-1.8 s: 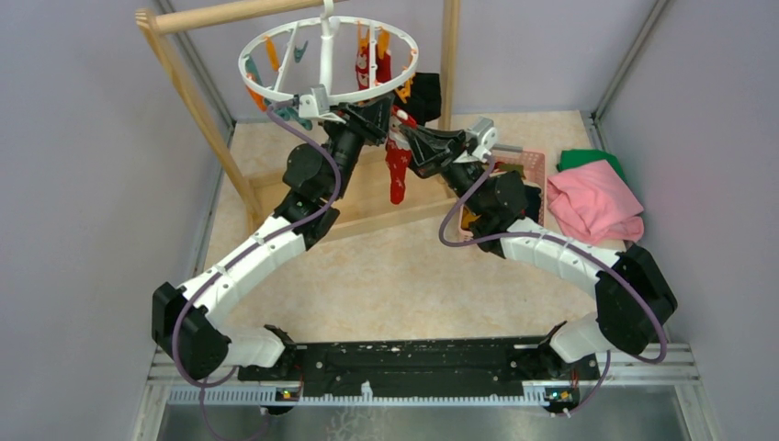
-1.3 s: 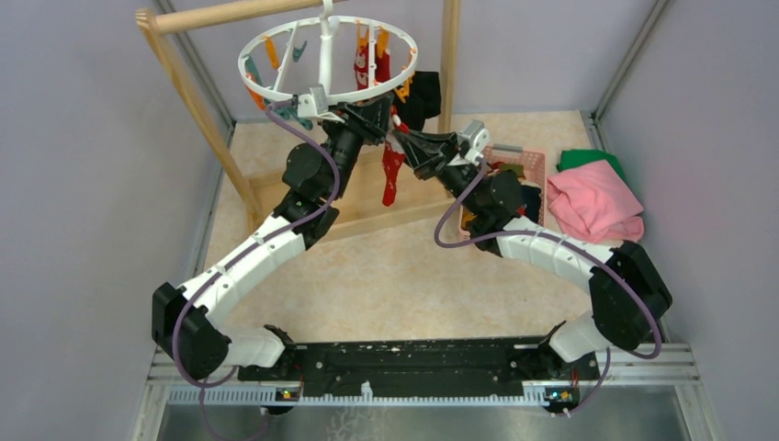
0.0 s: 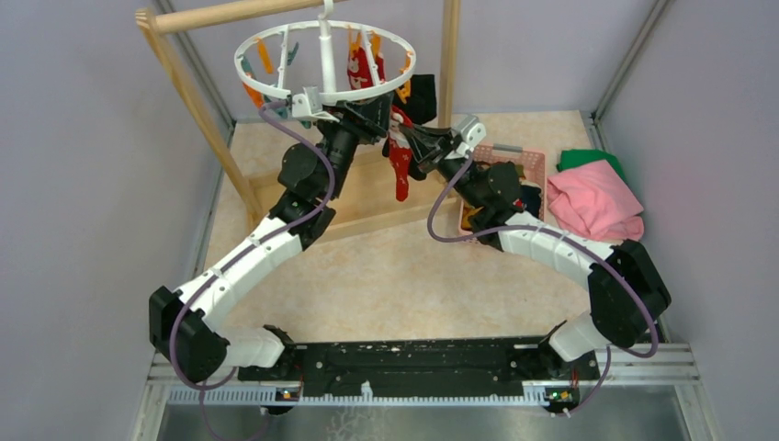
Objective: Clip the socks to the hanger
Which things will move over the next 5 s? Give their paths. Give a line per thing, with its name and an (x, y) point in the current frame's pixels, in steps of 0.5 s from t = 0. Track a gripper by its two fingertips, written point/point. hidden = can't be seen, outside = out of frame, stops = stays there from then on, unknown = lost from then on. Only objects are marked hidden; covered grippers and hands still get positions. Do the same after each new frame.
white round clip hanger: (325, 65) (326, 63) (323, 61) (323, 60) (323, 60) (321, 59) (334, 56) (342, 52) stops
red patterned sock pair: (365, 71) (363, 69) (362, 70) (358, 72) (358, 73) (359, 71) (381, 71) (384, 69) (389, 77) (395, 80) (403, 75)
black sock pair: (415, 117) (416, 112) (413, 114) (412, 112) (411, 112) (411, 118) (421, 114) (423, 115) (423, 124) (420, 133) (421, 132)
robot's left gripper: (370, 93)/(389, 91) (366, 94)/(389, 91) (342, 102)/(373, 97) (346, 110)/(368, 108) (383, 117)/(397, 116) (371, 116)/(392, 111) (366, 112)/(387, 107) (364, 106)/(386, 100) (363, 108)/(387, 102) (341, 122)/(369, 122) (360, 117)/(379, 118)

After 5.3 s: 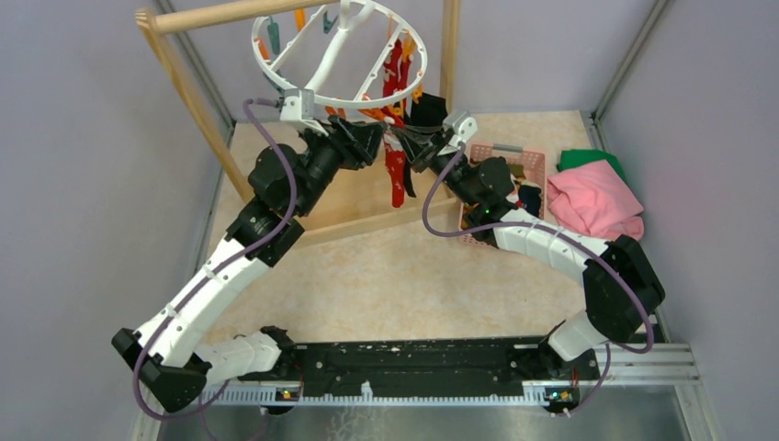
robot's left gripper: (365, 123)/(384, 123) (359, 123)/(380, 121) (364, 120)/(386, 117) (360, 109)/(382, 106) (361, 105)/(380, 102) (362, 105)/(380, 101) (362, 100)/(376, 95) stops

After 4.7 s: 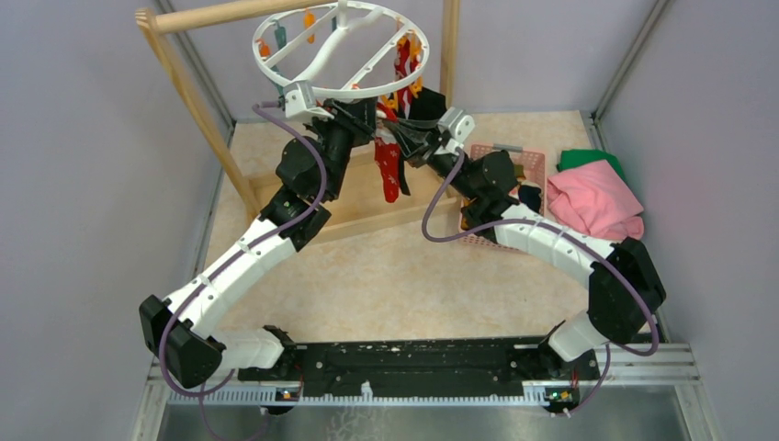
red Santa sock: (387, 152) (388, 152) (388, 150) (392, 149) (409, 142) (404, 154) (393, 141) (413, 151) (396, 144) stops
red patterned sock pair: (405, 76) (403, 76) (403, 83) (392, 89) (396, 77) (382, 66) (367, 61) (371, 68) (374, 64) stops
black sock pair: (419, 130) (417, 130) (419, 132) (424, 130) (432, 121) (425, 123) (418, 113) (421, 116) stops
robot's left gripper: (363, 97)/(371, 94) (363, 97)/(370, 94) (357, 99)/(376, 92) (341, 105)/(367, 96) (350, 127)/(378, 135) (352, 203)/(379, 228) (364, 224)/(390, 244) stops
robot's right gripper: (383, 118)/(383, 117) (382, 120)/(382, 119) (382, 119)/(383, 118) (398, 111)/(398, 110) (413, 106)/(417, 102) (420, 134)/(442, 117) (431, 183)/(457, 165) (485, 179)/(507, 181) (497, 192)/(507, 195) (492, 192)/(503, 195) (503, 187)/(505, 187)

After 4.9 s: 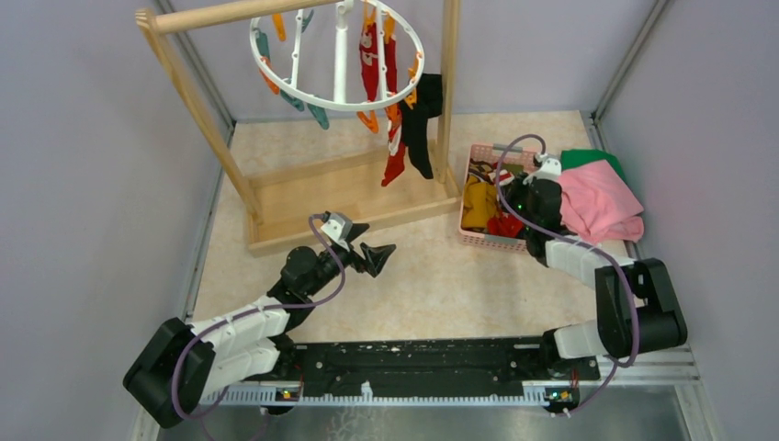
red sock with white trim: (505, 208) (504, 202) (488, 198) (429, 230) (409, 263) (401, 274) stops
robot's left gripper: (370, 226)/(395, 245) (378, 226)/(399, 250) (385, 229)/(401, 263) (365, 224)/(387, 260) (374, 233)/(391, 266) (382, 242)/(392, 267) (389, 251)/(389, 251) stops
robot's right gripper: (501, 187)/(503, 188) (514, 180)/(515, 180) (499, 166)/(500, 166) (431, 211)/(431, 210) (405, 252)/(405, 251) (398, 260)/(397, 259) (397, 260)/(397, 258) (410, 268)/(409, 235) (405, 264)/(404, 244) (402, 261)/(402, 244) (401, 249)/(401, 246)

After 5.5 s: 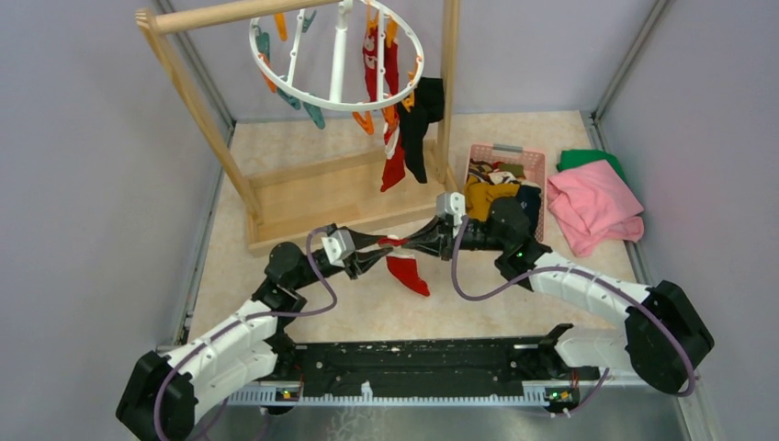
red sock with white trim: (404, 266) (411, 244) (414, 238) stops
robot's left gripper: (387, 237)/(392, 248) (351, 194)/(375, 221) (343, 152)/(364, 167) (343, 133)/(364, 136) (362, 126)/(383, 130) (350, 115)/(373, 116) (349, 111)/(372, 112) (345, 108)/(368, 108) (345, 107)/(372, 110) (343, 112)/(369, 119) (344, 114)/(370, 124)
robot's right gripper: (401, 243)/(401, 242) (418, 213)/(419, 212) stops

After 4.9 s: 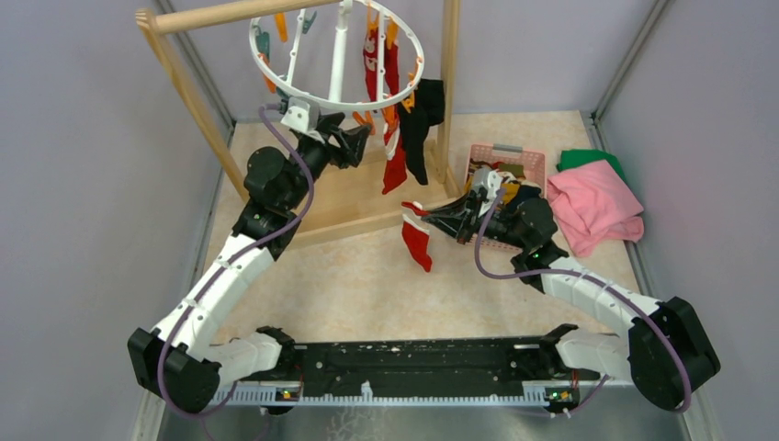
red sock with white trim: (415, 236) (415, 236) (415, 236) (416, 237) (416, 238) (387, 221) (370, 191) (368, 173) (365, 165) stops
red patterned sock pair: (380, 67) (381, 65) (382, 66) (388, 67) (393, 68) (393, 66) stops
robot's left gripper: (344, 114)/(370, 124) (349, 111)/(373, 119) (348, 103)/(372, 110) (354, 105)/(368, 108) stops
robot's right gripper: (422, 214)/(423, 213) (422, 214)/(423, 213) (422, 214)/(423, 213) (422, 214)/(423, 213) (422, 216)/(423, 215) (391, 198)/(392, 197) (363, 171)/(363, 170) (360, 144)/(361, 144) (370, 130)/(371, 129) (366, 131)/(367, 131) (364, 133)/(365, 133)

